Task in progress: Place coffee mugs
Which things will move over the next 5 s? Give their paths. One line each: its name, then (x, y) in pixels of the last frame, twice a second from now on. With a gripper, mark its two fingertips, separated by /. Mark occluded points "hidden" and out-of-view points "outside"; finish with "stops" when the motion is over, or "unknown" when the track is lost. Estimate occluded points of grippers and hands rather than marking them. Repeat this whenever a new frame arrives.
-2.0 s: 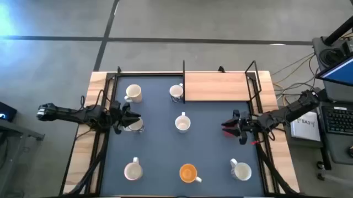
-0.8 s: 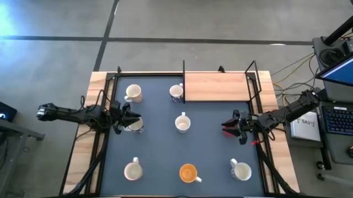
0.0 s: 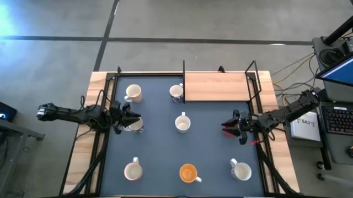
robot's left gripper: (141, 116)/(140, 119) (141, 116)/(140, 119) (141, 116)/(140, 119) (140, 105)/(140, 107) (137, 99)/(137, 101) (145, 103)/(146, 106) (147, 101)/(149, 103) (142, 95)/(145, 97) (140, 95)/(146, 97) (136, 95)/(142, 98) (142, 98)/(142, 98)

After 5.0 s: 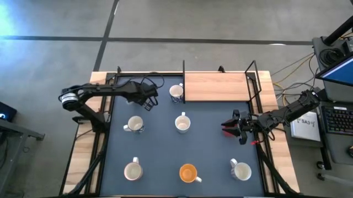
pale pink mug: (133, 94) hidden (162, 86) (174, 84) (187, 81) (195, 85) (195, 85) (193, 84) (191, 84) (190, 81) (189, 79)
robot's left gripper: (142, 98)/(142, 98) (149, 98)/(150, 99) (164, 90)/(164, 90) (174, 88)/(174, 88) (187, 87)/(187, 87) (197, 88)/(197, 88) (199, 88)/(199, 88) (198, 92)/(198, 92) (194, 88)/(195, 89) (194, 84)/(195, 86) (194, 80)/(194, 82)

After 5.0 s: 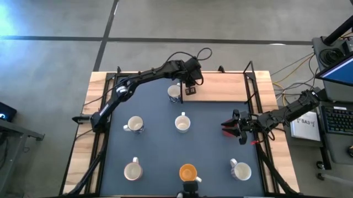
robot's left gripper: (194, 80)/(194, 82) (195, 80)/(195, 82) (202, 79)/(202, 82) (202, 80)/(202, 83) (200, 76)/(201, 79) (202, 74)/(203, 76) (196, 80)/(196, 83) (182, 91)/(182, 94) (176, 102)/(177, 106) (176, 111)/(178, 115) (177, 113)/(179, 118)

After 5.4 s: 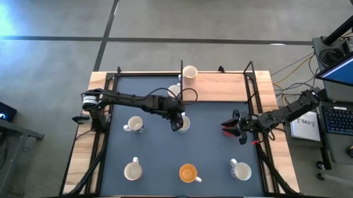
white mug: (183, 123) (183, 123) (183, 123) (183, 123) (190, 123) (196, 108) (195, 100) (192, 94) (190, 90) stops
robot's left gripper: (178, 115)/(180, 119) (185, 114)/(185, 114) (184, 114)/(184, 114) (182, 114)/(185, 119) (191, 117)/(191, 118) (194, 103)/(195, 103) (194, 94)/(195, 94) (190, 84)/(191, 85) (187, 84)/(187, 85) (186, 83)/(188, 86) (185, 80)/(187, 83)

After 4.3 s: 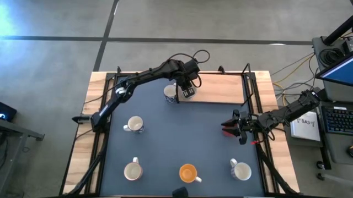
robot's left gripper: (187, 84)/(188, 86) (186, 82)/(187, 84) (185, 79)/(186, 82) (186, 80)/(187, 82) (190, 86)/(190, 89) (178, 98)/(179, 101) (177, 104)/(178, 107) (178, 121)/(178, 124) (175, 129)/(173, 132) (167, 129)/(166, 132) (165, 127)/(164, 130)
robot's right gripper: (222, 130)/(221, 126) (222, 130)/(221, 126) (222, 130)/(221, 126) (222, 130)/(221, 126) (222, 130)/(221, 126) (222, 130)/(221, 126) (222, 127)/(221, 124) (222, 123)/(222, 120) (222, 120)/(222, 118) (230, 115)/(232, 113) (232, 124)/(235, 122)

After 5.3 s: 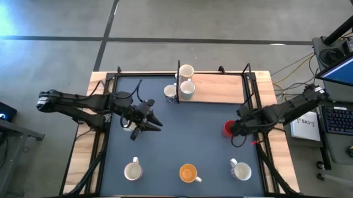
red mug: (231, 129) (231, 129) (223, 130) (218, 113) (212, 97) (207, 84) (203, 77) stops
robot's left gripper: (162, 126)/(160, 130) (159, 124)/(158, 128) (156, 122)/(154, 126) (150, 119)/(149, 123) (140, 117)/(138, 120) (141, 107)/(140, 111) (143, 102)/(143, 106) (142, 100)/(142, 104) (142, 100)/(142, 104) (142, 100)/(142, 104) (142, 96)/(142, 99)
robot's right gripper: (234, 124)/(237, 122) (232, 124)/(235, 122) (228, 125)/(228, 125) (221, 111)/(222, 110) (219, 91)/(219, 91) (212, 80)/(212, 80) (207, 71)/(207, 71) (205, 71)/(205, 71) (205, 71)/(206, 70) (206, 71)/(208, 69) (206, 68)/(208, 67)

